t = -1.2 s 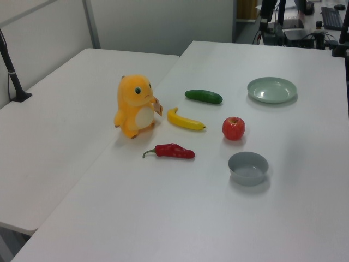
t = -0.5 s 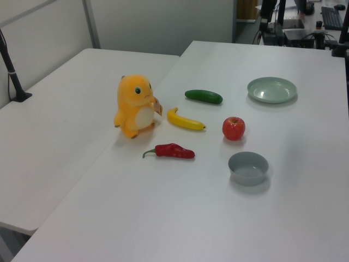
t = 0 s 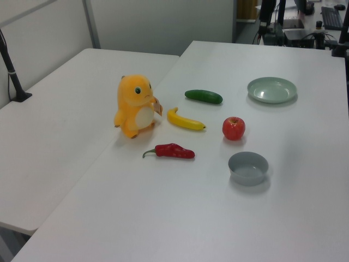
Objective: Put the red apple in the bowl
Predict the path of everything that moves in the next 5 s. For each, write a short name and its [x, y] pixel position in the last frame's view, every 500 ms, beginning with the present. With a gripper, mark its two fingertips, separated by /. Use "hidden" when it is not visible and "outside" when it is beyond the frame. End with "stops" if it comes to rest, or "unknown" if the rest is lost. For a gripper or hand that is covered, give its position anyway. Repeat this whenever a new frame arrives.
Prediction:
red apple: [234, 128] [234, 128] [234, 128] [234, 128] [234, 128] [234, 128] [234, 128] [233, 127] [232, 123] [233, 105] [250, 74]
gripper: [266, 25]/[262, 34] [257, 38]/[253, 47] [244, 58]/[240, 68] [238, 84]/[234, 95] [240, 106]/[237, 119] [236, 116]/[233, 129] [237, 118]/[234, 132] [237, 121]/[234, 133] [236, 120]/[234, 132] [235, 101]/[232, 113] [254, 63]/[250, 73]

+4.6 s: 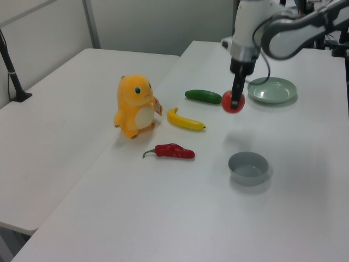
red apple: [233, 102] [253, 70] [261, 66] [264, 94] [261, 128] [252, 155] [249, 163] stops
gripper: [236, 97]/[234, 109] [257, 59]/[253, 69] [264, 58]/[263, 67] [266, 84]/[268, 95] [260, 124]/[263, 137] [254, 147]/[254, 162] [252, 153]/[251, 169] [254, 142]/[252, 160] [274, 61]/[266, 75] [286, 26]/[276, 33] [263, 27]/[256, 32]

